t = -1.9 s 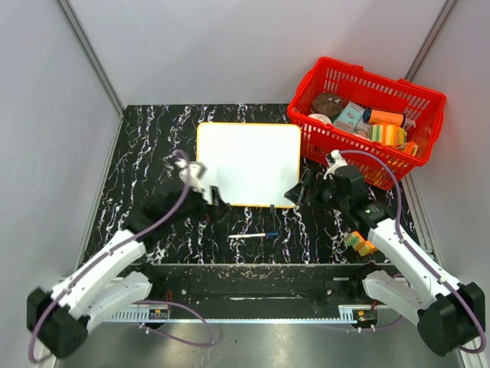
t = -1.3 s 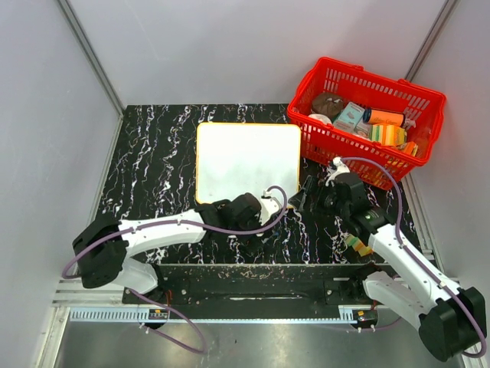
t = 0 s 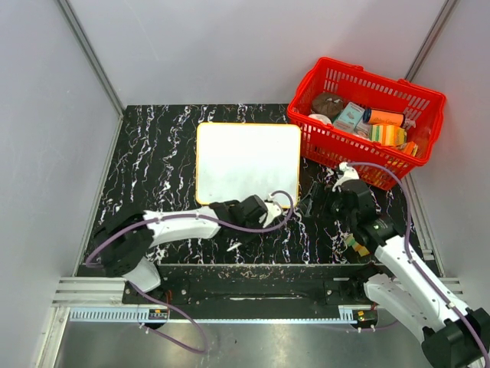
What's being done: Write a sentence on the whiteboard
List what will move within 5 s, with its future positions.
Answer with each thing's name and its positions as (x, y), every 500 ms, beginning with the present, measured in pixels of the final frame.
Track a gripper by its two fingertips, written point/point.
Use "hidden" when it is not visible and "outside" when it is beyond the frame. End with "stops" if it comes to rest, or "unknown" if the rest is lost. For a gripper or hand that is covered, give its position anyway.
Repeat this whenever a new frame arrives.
white marker with blue cap: (249, 237) (252, 219) (256, 212) (260, 212) (271, 205) (274, 201) (274, 201) (279, 205) (283, 208) stops
robot's left gripper: (251, 235)/(251, 236) (253, 207)/(254, 207) (257, 210)/(258, 211) (255, 205)/(262, 216) (255, 217)/(260, 225) (260, 221)/(260, 221) (260, 221)/(260, 221) (248, 212)/(258, 229) (239, 207)/(254, 224) stops
robot's right gripper: (298, 204)/(321, 207) (273, 205)/(284, 198) (260, 201)/(265, 196) (260, 202)/(261, 200) (270, 197)/(272, 196) (266, 203)/(274, 197) (264, 206)/(264, 205) (276, 206)/(276, 206) (279, 208)/(279, 208) stops

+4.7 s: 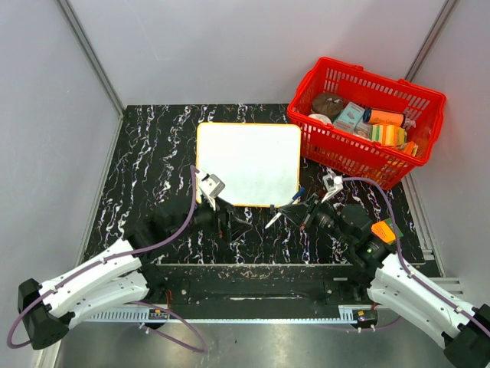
white marker with blue cap: (285, 208) (287, 207) (289, 206) (290, 204) (290, 204) (290, 204) (293, 204) (296, 203) (292, 194) (286, 185) (280, 176)
robot's left gripper: (236, 208)/(251, 224) (244, 212)/(261, 229) (262, 211)/(279, 229) (277, 221)/(277, 222) (276, 222)/(276, 222) (277, 224)/(277, 224) (271, 215)/(282, 230) (227, 193)/(242, 198) (186, 173)/(203, 168) (192, 163)/(204, 160) (202, 161)/(204, 156)
robot's right gripper: (281, 208)/(281, 208) (282, 207)/(282, 207) (283, 207)/(283, 207) (283, 207)/(283, 206) (277, 212)/(283, 210) (276, 213)/(277, 213) (278, 212)/(278, 212) (287, 208)/(288, 208) (283, 199)/(283, 199) (273, 184)/(274, 184) (271, 181)/(272, 181)

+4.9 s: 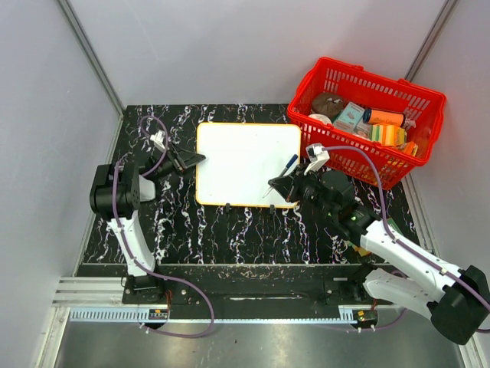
white marker with blue cap: (280, 176) (279, 176) (279, 176) (282, 175) (285, 175) (283, 168) (281, 161) (280, 158) (280, 158) (279, 158) (276, 159)
yellow-framed whiteboard: (248, 165) (249, 165) (251, 168) (255, 171) (261, 175) (264, 176) (267, 177) stops
robot's left gripper: (202, 161)/(204, 155) (205, 158)/(209, 157) (209, 162)/(209, 162) (213, 170)/(213, 170) (220, 179)/(220, 179) (226, 183)/(226, 183) (223, 192)/(231, 194) (215, 183)/(227, 187) (209, 163)/(221, 167) (212, 160)/(220, 163) (216, 154)/(220, 156)
robot's right gripper: (272, 181)/(272, 181) (271, 181)/(271, 181) (270, 180)/(271, 180) (272, 180)/(273, 179) (275, 179)/(276, 179) (272, 161)/(273, 161) (271, 162)/(272, 162) (271, 162)/(272, 162) (271, 162)/(272, 162) (271, 162)/(271, 162) (268, 164)/(269, 164)

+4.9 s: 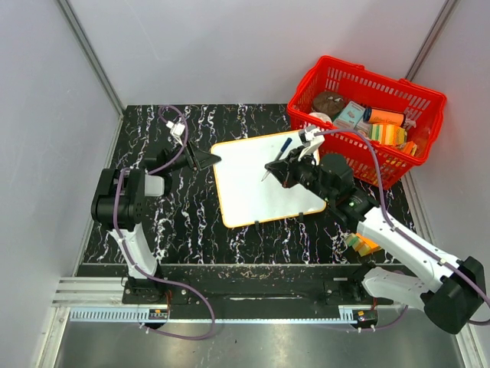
white marker with blue cap: (276, 159) (273, 158) (273, 156) (273, 153) (266, 152) (259, 151) (256, 147) (253, 146) (251, 146) (250, 146) (248, 149)
robot's right gripper: (268, 164)/(269, 164) (266, 163)/(266, 163) (265, 161)/(265, 161) (264, 157)/(264, 157) (260, 153)/(260, 152) (251, 152)/(252, 152) (251, 147)/(251, 146) (246, 142)/(246, 142) (245, 145)/(246, 145) (243, 146)/(244, 145) (243, 149)/(243, 149)

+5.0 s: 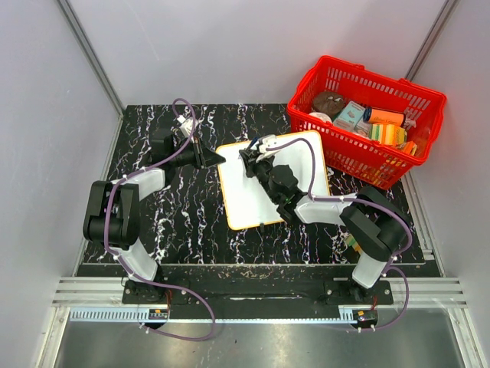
white marker with blue cap: (248, 149) (251, 149) (254, 153) (253, 155) (254, 153) (257, 150) stops
robot's right gripper: (243, 149)/(243, 149) (246, 151)/(246, 151) (249, 154)/(250, 154) (247, 156)/(248, 156) (243, 156)/(243, 156) (250, 151)/(250, 151) stops

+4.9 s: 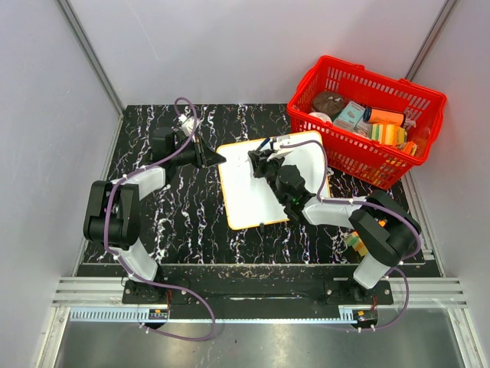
white marker with blue cap: (257, 149) (257, 149) (261, 150) (262, 148) (264, 148) (267, 149) (269, 152) (272, 150) stops
robot's right gripper: (252, 151)/(253, 151) (253, 150)/(253, 150) (256, 152)/(256, 152) (256, 153)/(257, 153) (258, 147)/(259, 147) (261, 150)/(262, 150) (262, 152)/(263, 152) (266, 151)/(266, 151) stops

